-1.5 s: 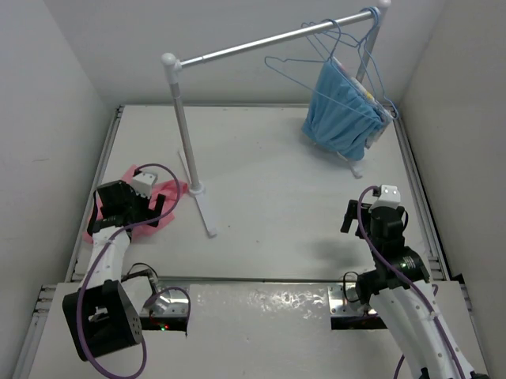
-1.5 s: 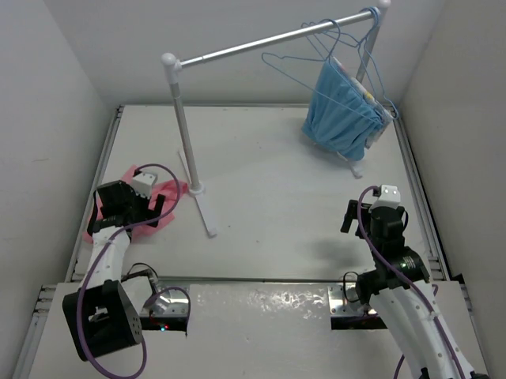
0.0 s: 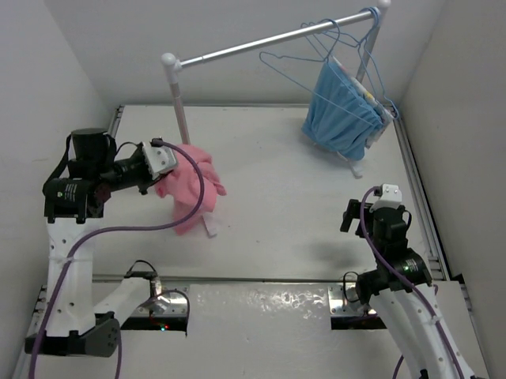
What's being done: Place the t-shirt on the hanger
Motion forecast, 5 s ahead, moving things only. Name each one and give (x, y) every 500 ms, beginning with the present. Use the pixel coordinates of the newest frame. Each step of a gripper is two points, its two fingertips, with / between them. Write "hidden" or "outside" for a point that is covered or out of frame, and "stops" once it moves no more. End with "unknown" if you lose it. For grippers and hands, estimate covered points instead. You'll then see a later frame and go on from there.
pink t-shirt: (190, 185) (237, 209) (283, 233) (285, 234) (285, 233) (280, 225) (278, 217) (284, 192) (288, 178) (292, 194) (297, 210)
robot's left gripper: (177, 166)/(178, 168) (259, 170)/(264, 201) (253, 191)/(257, 204) (261, 213)/(258, 239) (278, 196)/(278, 197) (272, 146)/(273, 147) (268, 145)/(269, 146) (227, 111)/(229, 112) (232, 136)/(233, 137) (231, 165)/(232, 167) (235, 170)/(243, 176)
robot's right gripper: (345, 213)/(376, 216) (332, 204)/(362, 201) (313, 217)/(327, 213) (311, 224)/(332, 220) (312, 220)/(330, 214) (286, 229)/(303, 217) (281, 228)/(282, 228) (327, 162)/(328, 162) (324, 163)/(325, 163) (336, 178)/(337, 178) (315, 182)/(332, 172)

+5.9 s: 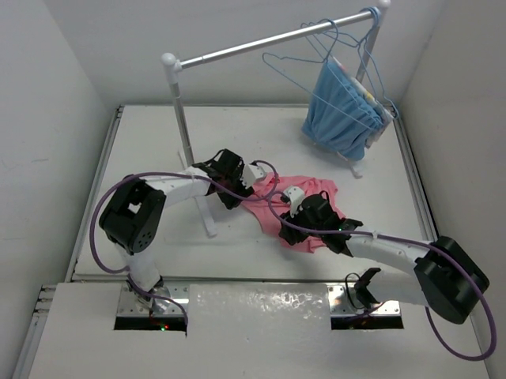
pink t-shirt: (298, 210) (298, 210) (298, 210) (298, 211) (298, 212) (294, 216) (285, 226) (282, 236) stops
robot's left gripper: (232, 195)/(238, 205) (237, 192)/(242, 201) (237, 196)/(238, 197) (231, 191)/(236, 202) (237, 192)/(241, 203) (236, 200)/(236, 201) (236, 168)/(237, 170) (246, 189)/(247, 190) (244, 184)/(250, 192) (265, 197)/(269, 208) (263, 193)/(267, 205)
robot's right gripper: (280, 234)/(288, 227) (266, 234)/(275, 224) (266, 232)/(272, 226) (268, 228)/(268, 228) (275, 236)/(276, 235) (279, 227)/(280, 226) (291, 193)/(292, 192) (306, 201)/(307, 201) (307, 214)/(308, 214) (311, 209)/(331, 202) (317, 144)/(348, 126)

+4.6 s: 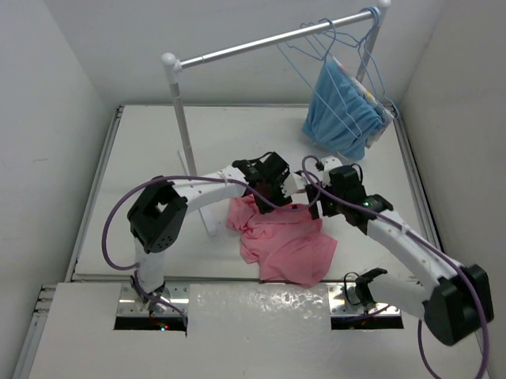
blue wire hanger: (323, 76) (323, 76) (323, 76) (323, 76) (312, 80) (323, 89) (342, 131) (352, 164) (350, 188) (325, 205) (317, 217)
robot's left gripper: (266, 198)/(269, 209) (262, 193)/(267, 204) (259, 196)/(264, 207) (258, 199)/(262, 210) (257, 199)/(262, 211) (255, 198)/(260, 209) (260, 196)/(264, 207) (270, 200)/(274, 209) (266, 196)/(266, 198) (269, 170)/(270, 171) (266, 172)/(267, 174)
robot's right gripper: (310, 208)/(332, 201) (319, 131)/(351, 112) (309, 94)/(337, 78) (315, 97)/(328, 88) (321, 99)/(322, 98) (333, 90)/(334, 89) (344, 148)/(345, 147) (366, 180)/(367, 180) (357, 203)/(358, 203) (333, 222)/(334, 221) (323, 230)/(324, 229)

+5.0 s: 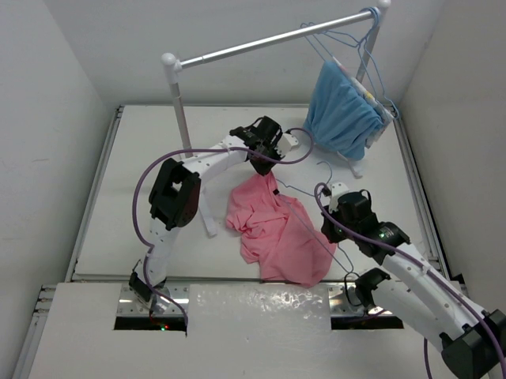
blue wire hanger: (316, 217) (321, 212) (310, 211) (313, 206) (312, 205) (313, 202) (299, 201) (282, 197) (271, 205) stops
robot's left gripper: (267, 172)/(268, 174) (265, 171)/(266, 173) (266, 172)/(267, 174) (265, 176)/(266, 177) (267, 176)/(268, 177) (268, 177)/(268, 179) (268, 171)/(268, 173) (271, 174)/(271, 176) (273, 190)/(273, 192) (263, 184)/(266, 195) (237, 169)/(241, 181)
robot's right gripper: (322, 229)/(323, 229) (328, 223)/(329, 223) (316, 224)/(317, 223) (322, 220)/(323, 219) (320, 216)/(321, 216) (323, 212)/(324, 211) (306, 212)/(307, 211) (297, 204)/(297, 203) (291, 214)/(292, 213) (290, 221)/(291, 221) (288, 212)/(289, 212)

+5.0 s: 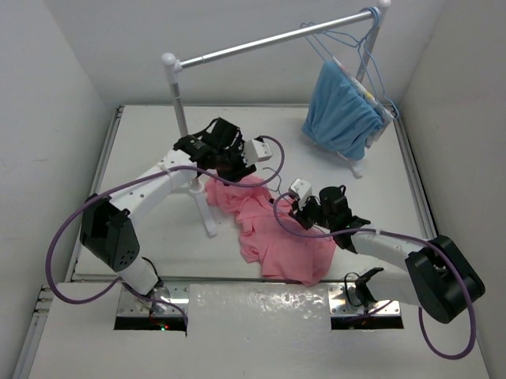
blue wire hanger: (270, 208) (270, 208) (270, 208) (270, 208) (272, 207) (275, 203) (273, 199) (266, 186) (259, 173) stops
robot's left gripper: (237, 169)/(241, 181) (240, 171)/(243, 182) (243, 172)/(244, 185) (247, 177)/(246, 189) (250, 186)/(249, 190) (266, 194)/(265, 197) (270, 200)/(270, 202) (261, 180)/(261, 181) (251, 168)/(251, 170) stops
robot's right gripper: (288, 213)/(289, 212) (290, 217)/(290, 216) (291, 219)/(291, 219) (292, 220)/(292, 219) (295, 217)/(295, 216) (296, 214)/(297, 213) (295, 213)/(296, 213) (295, 199)/(312, 185) (295, 183)/(319, 179) (289, 193)/(301, 194) (289, 201)/(290, 201)

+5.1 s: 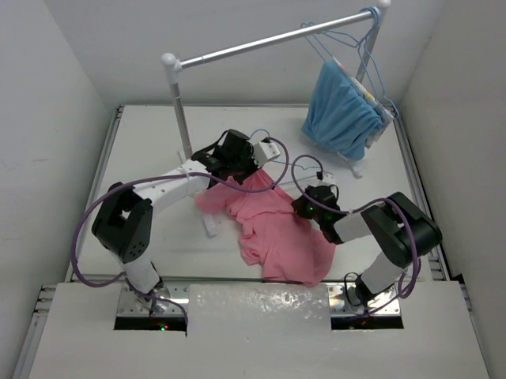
pink t-shirt: (272, 227) (281, 226) (291, 229) (298, 230) (299, 229) (299, 228) (299, 225) (300, 218) (333, 189) (332, 138) (324, 139)
blue wire hanger: (258, 171) (260, 187) (268, 200) (273, 201) (276, 201) (288, 201) (297, 200) (311, 190) (342, 135) (342, 75) (332, 78)
robot's left gripper: (250, 170)/(251, 171) (243, 184)/(244, 186) (256, 192)/(256, 194) (265, 198)/(265, 199) (267, 195)/(267, 196) (273, 190)/(273, 192) (257, 172)/(258, 178) (244, 151)/(252, 171) (227, 157)/(235, 178) (223, 171)/(230, 192) (222, 173)/(229, 194)
robot's right gripper: (295, 203)/(295, 203) (324, 198)/(324, 198) (323, 192)/(324, 192) (299, 198)/(318, 186) (288, 199)/(290, 197) (296, 200)/(297, 199) (306, 197)/(306, 196) (316, 194)/(317, 194) (349, 134)/(350, 134) (347, 76)/(348, 75) (340, 76)/(341, 75)

